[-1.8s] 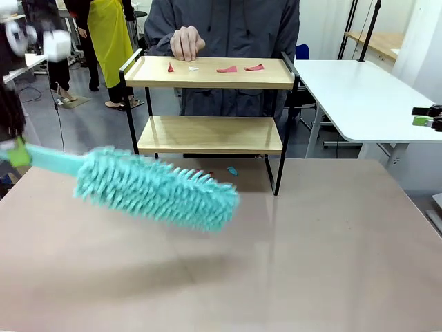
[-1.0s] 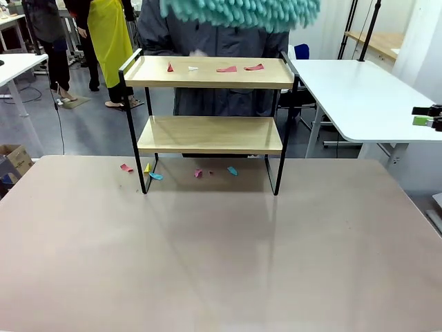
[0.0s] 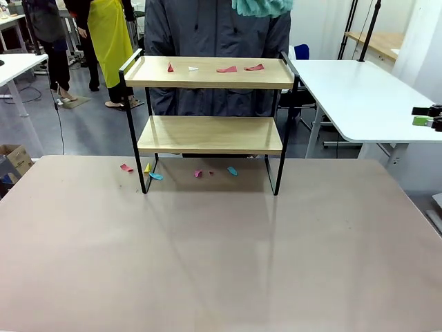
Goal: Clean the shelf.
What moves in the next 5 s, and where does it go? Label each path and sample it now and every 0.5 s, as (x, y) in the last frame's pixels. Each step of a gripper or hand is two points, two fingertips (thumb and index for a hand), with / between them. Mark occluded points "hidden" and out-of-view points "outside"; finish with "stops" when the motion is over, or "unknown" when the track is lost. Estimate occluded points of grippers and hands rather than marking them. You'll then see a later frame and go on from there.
turquoise microfiber duster: (262, 6) (269, 16) (276, 25) (279, 38) (278, 52) (278, 66) (240, 69) (193, 68) (146, 68) (133, 51) (137, 53)
small red paper scrap: (170, 68) (170, 68) (170, 68) (170, 68) (170, 68) (170, 68) (158, 69) (143, 70) (128, 72) stops
pink paper strip: (227, 69) (227, 69) (227, 69) (227, 69) (227, 69) (227, 69) hidden hidden hidden (141, 131) (157, 176)
red paper strip: (254, 67) (254, 67) (254, 67) (254, 67) (254, 67) (254, 67) hidden hidden hidden (102, 176) (102, 176)
robot's left gripper: outside outside (282, 21)/(275, 22) (285, 46)/(278, 48) (285, 71)/(278, 72) (285, 82)/(279, 83) (258, 80)/(253, 81) (206, 84)/(201, 85) (147, 84)/(141, 83) (138, 59)/(131, 57) (141, 63)/(135, 60)

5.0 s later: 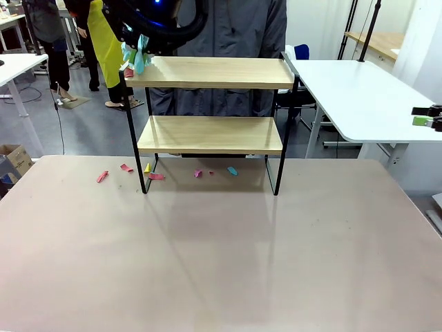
turquoise microfiber duster: (137, 53) (169, 49) (201, 46) (233, 43) (200, 127) (156, 173) (145, 199) (147, 195) stops
robot's left gripper: (141, 63)/(135, 60) (159, 48)/(152, 47) (164, 51)/(158, 51) (169, 70)/(165, 70) (126, 126)/(125, 124) (86, 153)/(86, 150) (74, 174)/(74, 171) (75, 170)/(75, 167) stops

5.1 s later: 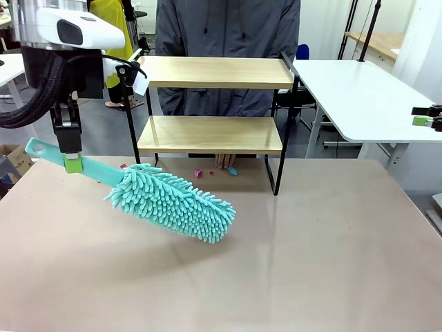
turquoise microfiber duster: (147, 195) (147, 195) (178, 197) (206, 188) (223, 187) (224, 189) (237, 186) (249, 183) (254, 183) (255, 188) (238, 187)
hand on the right: (216, 153)/(217, 166) (216, 153)/(217, 166) (216, 153)/(217, 166) (216, 153)/(217, 165) (231, 115)/(228, 123) outside outside outside outside outside outside
robot's left gripper: (75, 170)/(75, 167) (75, 170)/(75, 167) (92, 178)/(91, 174) (160, 191)/(156, 188) (190, 200)/(185, 198) (192, 202)/(187, 200) (230, 205)/(224, 204) (252, 217)/(247, 216) (262, 214)/(257, 214) (268, 222)/(263, 222) (251, 218)/(246, 218)

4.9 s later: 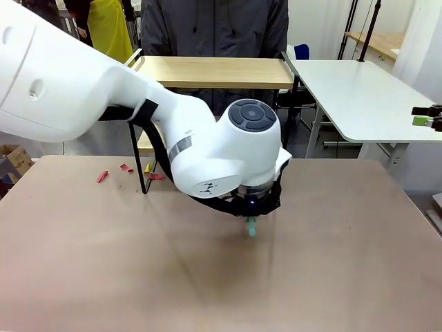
turquoise microfiber duster: (246, 187) (204, 188) (171, 187) (160, 186) (165, 177) (179, 178) (191, 184) (190, 183) (157, 171) (136, 187) (132, 190)
pink paper strip: (157, 176) hidden (127, 182) (128, 182) (128, 181) hidden hidden (128, 181) hidden hidden hidden
yellow paper scrap: (147, 168) hidden hidden hidden hidden hidden hidden (128, 169) hidden hidden hidden
light blue paper scrap: (156, 176) hidden hidden hidden (131, 175) hidden hidden (131, 175) hidden hidden hidden
robot's left gripper: (258, 220)/(253, 220) (213, 221)/(209, 221) (158, 222)/(153, 221) (154, 218)/(149, 218) (169, 203)/(164, 203) (174, 203)/(169, 202) (164, 207)/(160, 205) (135, 204)/(132, 202) (81, 175)/(80, 173) (45, 161)/(45, 159) (47, 164)/(47, 161)

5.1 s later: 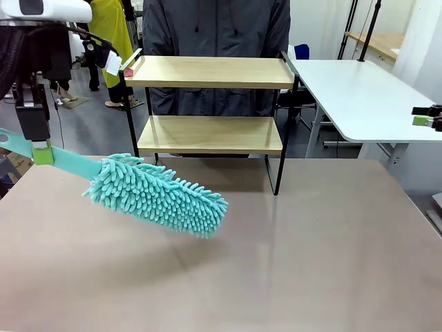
turquoise microfiber duster: (131, 190) (131, 190) (131, 190) (140, 174) (163, 164) (191, 166) (210, 170) (225, 182) (228, 186) stops
robot's left gripper: (46, 163)/(46, 160) (45, 162)/(46, 159) (45, 162)/(46, 159) (43, 157)/(43, 154) (88, 155)/(88, 152) (116, 175)/(116, 172) (115, 177)/(115, 174) (130, 190)/(131, 186) (134, 196)/(135, 193) stops
robot's right gripper: (413, 113)/(414, 121) (413, 113)/(414, 121) (413, 113)/(414, 121) (416, 99)/(422, 107) (409, 77)/(441, 75) (364, 110)/(391, 114) (369, 112)/(399, 116) (351, 146)/(369, 159) (331, 158)/(345, 174) (309, 164)/(322, 179) (278, 173)/(293, 188)

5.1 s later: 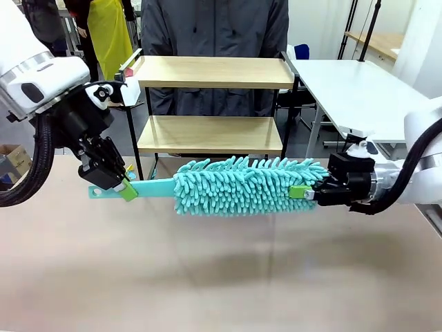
turquoise microfiber duster: (228, 187) (224, 188) (223, 188) (223, 188) (224, 189) (224, 187) (223, 183) (251, 158) (321, 102) (390, 46) (413, 48)
robot's left gripper: (133, 197)/(134, 193) (130, 197)/(130, 194) (130, 197)/(130, 193) (129, 197)/(130, 193) (125, 192)/(129, 173) (83, 142)/(86, 129) (11, 134)/(19, 118) (20, 137)/(26, 121) stops
robot's right gripper: (274, 175)/(289, 190) (269, 184)/(271, 187) (268, 183)/(272, 189) (269, 186)/(271, 189) (269, 187)/(271, 191) (269, 188)/(272, 191) (269, 188)/(272, 191) (277, 149)/(279, 152) (352, 33)/(351, 36) (431, 40)/(427, 41) outside

